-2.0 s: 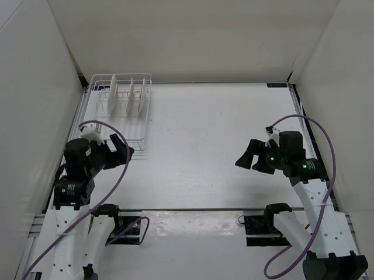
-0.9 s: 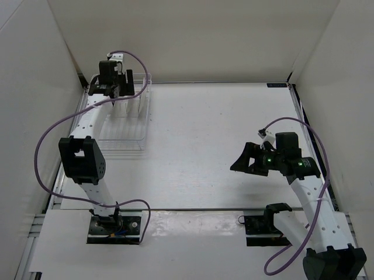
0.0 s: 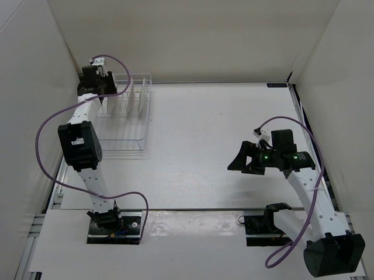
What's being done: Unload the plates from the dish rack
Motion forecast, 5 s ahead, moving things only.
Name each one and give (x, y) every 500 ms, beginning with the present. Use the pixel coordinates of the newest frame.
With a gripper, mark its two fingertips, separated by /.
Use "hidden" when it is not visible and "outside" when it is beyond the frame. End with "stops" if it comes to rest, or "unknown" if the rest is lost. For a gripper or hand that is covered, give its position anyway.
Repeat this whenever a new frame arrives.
white plate with dark rim: (112, 94) (111, 95) (104, 76) (159, 78) (200, 146) (198, 164) (196, 168) stops
robot's left gripper: (107, 90)/(116, 89) (113, 88)/(114, 88) (105, 72)/(107, 72) (161, 74)/(163, 75) (214, 156)/(215, 158) (207, 171)/(207, 175) (203, 177)/(205, 188) (200, 170)/(205, 189) (146, 115)/(166, 122) (124, 105)/(141, 101) (119, 77)/(132, 72)
robot's right gripper: (228, 167)/(241, 170) (228, 167)/(240, 170) (227, 167)/(239, 170) (236, 167)/(249, 168) (255, 172)/(275, 173) (264, 175)/(286, 177) (265, 176)/(287, 178) (265, 177)/(287, 178) (263, 175)/(285, 177) (266, 174)/(288, 176) (268, 173)/(290, 175)

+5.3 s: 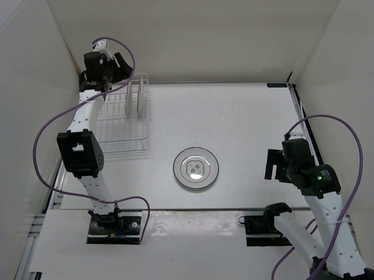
plate with orange sunburst pattern: (129, 97) (129, 97) (129, 97) (122, 80) (128, 72) (139, 124) (150, 179) (160, 174) (168, 173) (149, 177) (129, 185)
robot's left gripper: (121, 73)/(133, 70) (126, 86)/(133, 84) (132, 93)/(133, 92) (129, 88)/(129, 88) (127, 72)/(128, 72) (165, 158)/(165, 158) (153, 186)/(153, 186) (161, 178)/(161, 178) (174, 182)/(174, 183) (154, 191)/(156, 191) (140, 197)/(141, 198)

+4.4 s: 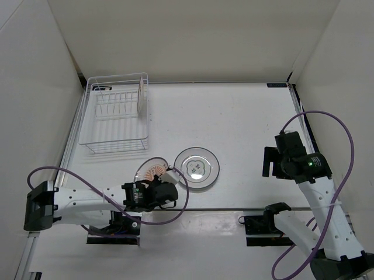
plate with orange sunburst pattern: (151, 176) (129, 185) stops
robot's left gripper: (159, 189)/(161, 190) (140, 197)/(141, 198) (139, 192)/(146, 199) (149, 188)/(164, 200) (157, 174)/(173, 188) (144, 149)/(164, 160) (138, 134)/(158, 140) (131, 124)/(151, 128) (128, 120)/(146, 120) (125, 110)/(142, 107) (119, 93)/(136, 89)

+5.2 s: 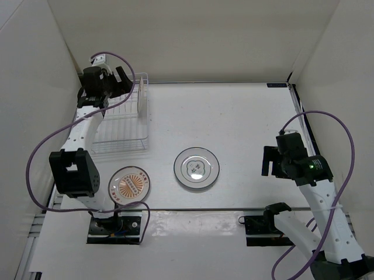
plate with orange sunburst pattern: (140, 96) (140, 96) (140, 96) (139, 95) (141, 95) (149, 136) (132, 175) (129, 178) (140, 174) (129, 180) (126, 183)
robot's left gripper: (116, 88)/(132, 83) (133, 87)/(148, 84) (143, 88)/(149, 88) (144, 89)/(144, 89) (137, 70)/(138, 70) (150, 138)/(151, 139) (137, 175)/(137, 175) (136, 178)/(136, 178) (141, 176)/(141, 177) (148, 186)/(148, 187) (140, 188)/(141, 188)

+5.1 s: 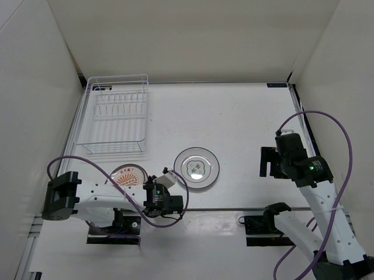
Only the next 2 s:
robot's left gripper: (140, 187)/(140, 187) (136, 182)/(144, 188) (137, 176)/(156, 185) (134, 175)/(153, 185) (119, 171)/(139, 177)

